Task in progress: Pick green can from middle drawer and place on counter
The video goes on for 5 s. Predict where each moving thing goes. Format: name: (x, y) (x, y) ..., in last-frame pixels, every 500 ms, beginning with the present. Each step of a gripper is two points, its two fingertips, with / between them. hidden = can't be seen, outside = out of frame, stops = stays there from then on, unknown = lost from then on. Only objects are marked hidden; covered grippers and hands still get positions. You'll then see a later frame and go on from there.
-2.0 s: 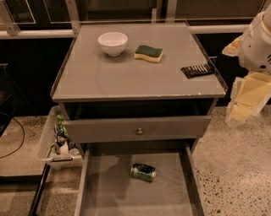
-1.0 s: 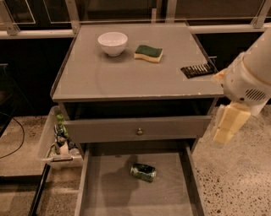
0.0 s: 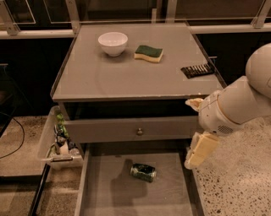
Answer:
robot gripper: (187, 167)/(185, 103) (184, 177)/(186, 120) (181, 186)/(187, 137) (175, 192)/(179, 144) (171, 193)/(176, 146) (169, 193)/(172, 147) (165, 193)/(164, 147) (163, 192)/(160, 147) (158, 192)/(157, 150) (152, 192)/(154, 153) (148, 190)/(151, 155)

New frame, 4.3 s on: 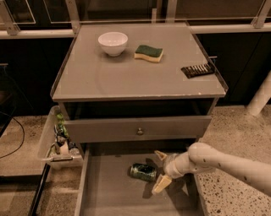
green can: (143, 173) (143, 173) (143, 173) (143, 172) (143, 171) (143, 170) (146, 169) (150, 168) (157, 159) (154, 153) (152, 147)
robot gripper: (153, 193)/(155, 152) (149, 191)/(152, 154) (145, 189)/(149, 156) (142, 187)/(147, 158) (142, 182)/(146, 159) (141, 177)/(145, 160) (144, 175)/(147, 160) (148, 175)/(150, 159) (155, 166)/(155, 149) (154, 161)/(153, 142) (152, 156)/(150, 135)

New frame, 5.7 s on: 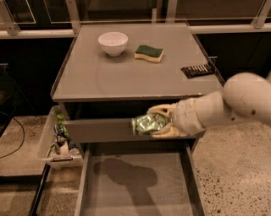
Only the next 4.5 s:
green can: (151, 124) (160, 101) (166, 89) (165, 79) (163, 69) (160, 64) (157, 64) stops
robot gripper: (151, 135)/(148, 111) (160, 112)/(157, 87) (165, 102)/(163, 76) (163, 90)/(163, 66) (161, 78)/(162, 57) (158, 71)/(161, 52) (155, 70)/(158, 53) (153, 68)/(156, 52) (152, 72)/(156, 52) (152, 77)/(158, 54)

